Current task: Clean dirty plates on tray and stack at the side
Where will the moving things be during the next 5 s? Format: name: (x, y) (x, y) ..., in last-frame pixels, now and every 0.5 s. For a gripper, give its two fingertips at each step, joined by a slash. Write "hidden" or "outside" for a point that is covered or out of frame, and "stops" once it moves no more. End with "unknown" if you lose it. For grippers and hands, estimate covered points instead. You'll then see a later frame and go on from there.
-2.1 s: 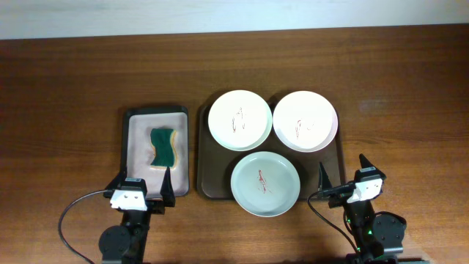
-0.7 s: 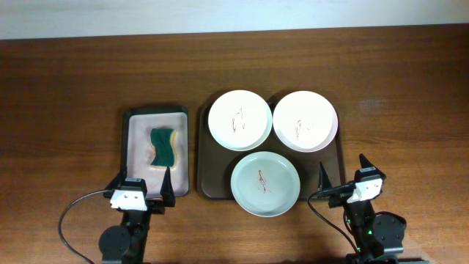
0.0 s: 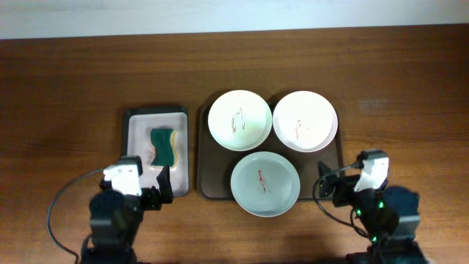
green and yellow sponge: (163, 147) (163, 147) (165, 149) (167, 151) (166, 154) (166, 154) (166, 148) (158, 129) (144, 106) (169, 137) (183, 151)
robot's left gripper: (128, 168)/(166, 166) (130, 153)/(168, 150) (148, 145)/(173, 142) (167, 150)/(169, 150) (167, 152)/(167, 152) (167, 153)/(167, 153) (168, 154)/(168, 154) (150, 119)/(150, 119) (145, 117)/(145, 117) (171, 141)/(171, 141) (189, 150)/(189, 150)
robot's right gripper: (319, 162)/(355, 157) (309, 152)/(343, 149) (308, 152)/(341, 150) (307, 152)/(340, 150) (303, 167)/(320, 169) (292, 181)/(294, 181) stops

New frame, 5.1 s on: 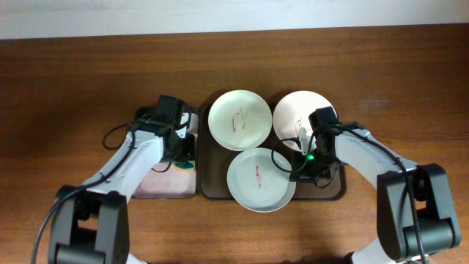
green and yellow sponge: (185, 153) (232, 164) (267, 173) (254, 174) (218, 157) (190, 150) (166, 146) stops
pale blue plate: (262, 180) (262, 180) (261, 180) (260, 179) (263, 180) (271, 161) (279, 138) (291, 126) (336, 129) (381, 139) (377, 141)
robot's left gripper: (187, 151)/(187, 151) (236, 146)/(236, 146) (272, 176)/(272, 176) (257, 173)/(257, 173) (223, 154)/(223, 154) (167, 138)/(167, 138) (167, 145)/(167, 145) stops
robot's right gripper: (291, 180)/(291, 180) (291, 180)/(291, 180) (291, 180)/(291, 180) (290, 181)/(291, 181) (292, 182)/(292, 182) (323, 151)/(323, 151) (311, 136)/(311, 136) (311, 129)/(311, 129) (377, 139)/(377, 140) (401, 164)/(402, 165) (323, 133)/(336, 140)

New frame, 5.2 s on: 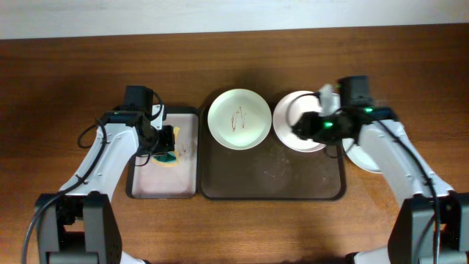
green and yellow sponge: (166, 146) (166, 146) (166, 146) (166, 146) (168, 145) (184, 145) (236, 156) (231, 155) (194, 141) (176, 153) (174, 156)
cream plate: (240, 119) (241, 124) (243, 134) (246, 151) (245, 153) (238, 159) (238, 159) (237, 159) (237, 159) (263, 139) (268, 125)
robot's left gripper: (167, 146)/(168, 146) (166, 146)/(168, 146) (166, 146)/(168, 146) (166, 146)/(169, 146) (166, 146)/(169, 146) (187, 139)/(187, 139) (248, 157)/(248, 157) (234, 157)/(234, 157) (196, 141)/(196, 141) (174, 149)/(175, 149) (160, 146)/(188, 143)
robot's right gripper: (290, 130)/(306, 133) (254, 142)/(267, 146) (263, 171)/(269, 173) (269, 155)/(278, 155) (276, 151)/(277, 151) (269, 160)/(269, 160) (269, 160)/(269, 160) (268, 162)/(268, 162) (268, 161)/(270, 161) (285, 142)/(285, 142) (297, 123)/(297, 123)

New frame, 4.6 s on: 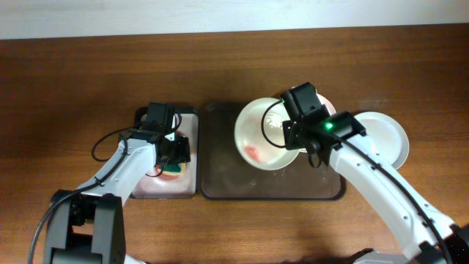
cream plate: (269, 133) (268, 123) (299, 122) (340, 123) (357, 132) (374, 141) stops
pale pink plate: (306, 121) (306, 121) (306, 121) (306, 121) (306, 121) (306, 121) (295, 128) (284, 135) (272, 144) (264, 153) (264, 153)
robot's left gripper: (165, 154)/(184, 151) (160, 147)/(188, 144) (169, 146)/(179, 145) (166, 164)/(184, 162) (165, 167)/(187, 165) (163, 161)/(190, 158) (163, 161)/(191, 159) (162, 161)/(191, 159) (161, 160)/(190, 158) (177, 158)/(181, 158) (167, 157)/(187, 155)
robot's right gripper: (300, 132)/(300, 132) (297, 122)/(298, 122) (328, 124)/(328, 124) (427, 157)/(427, 157) (393, 140)/(402, 148) (323, 145)/(337, 150) (301, 166)/(307, 167) (305, 131)/(318, 133) (298, 151)/(298, 151) (293, 155)/(294, 155) (293, 155)/(294, 155)

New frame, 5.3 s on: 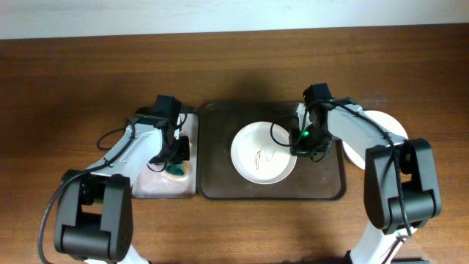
green and yellow sponge: (177, 161) (163, 142) (153, 120) (157, 124) (169, 142) (220, 148) (253, 154) (249, 151) (240, 149) (235, 152) (189, 143)
pale pink plate: (264, 153) (264, 153) (264, 153) (264, 153) (264, 153) (256, 158) (253, 161) stops
robot's left gripper: (176, 158)/(179, 158) (163, 140)/(163, 140) (150, 131)/(150, 131) (148, 130)/(148, 130) (166, 138)/(166, 138) (220, 139)/(220, 139) (263, 156)/(263, 156) (237, 158)/(237, 158) (264, 149)/(264, 149) (237, 151)/(237, 151) (188, 141)/(188, 141)
robot's right gripper: (293, 155)/(294, 155) (294, 155)/(294, 155) (294, 155)/(294, 155) (294, 155)/(294, 155) (294, 155)/(294, 155) (285, 161)/(285, 161) stops

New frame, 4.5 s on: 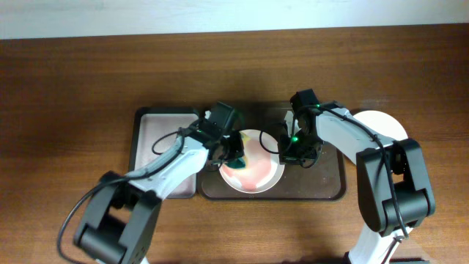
green and yellow sponge: (235, 152) (189, 143) (174, 149) (171, 151) (169, 157) (166, 161) (165, 161) (165, 160) stops
pale pink plate: (251, 161) (251, 161) (285, 139) (281, 124) (279, 118) (289, 114) (333, 118) (380, 135) (376, 142) stops
robot's left gripper: (237, 151)/(237, 151) (188, 141)/(188, 141) (169, 147)/(169, 147) (169, 149)/(173, 149) (161, 159)/(179, 157) (166, 163)/(171, 162) (158, 163)/(180, 161) (154, 163)/(185, 160) (148, 152)/(181, 145) (137, 183)/(174, 174) (117, 184)/(158, 179)
robot's right gripper: (282, 163)/(282, 163) (282, 162)/(282, 162) (317, 137)/(317, 137) (307, 125)/(307, 125) (306, 118)/(307, 118) (311, 114)/(311, 114) (359, 128)/(360, 128) (402, 149)/(410, 157) (309, 144)/(339, 148) (315, 168)/(350, 169) (331, 175)/(370, 170)

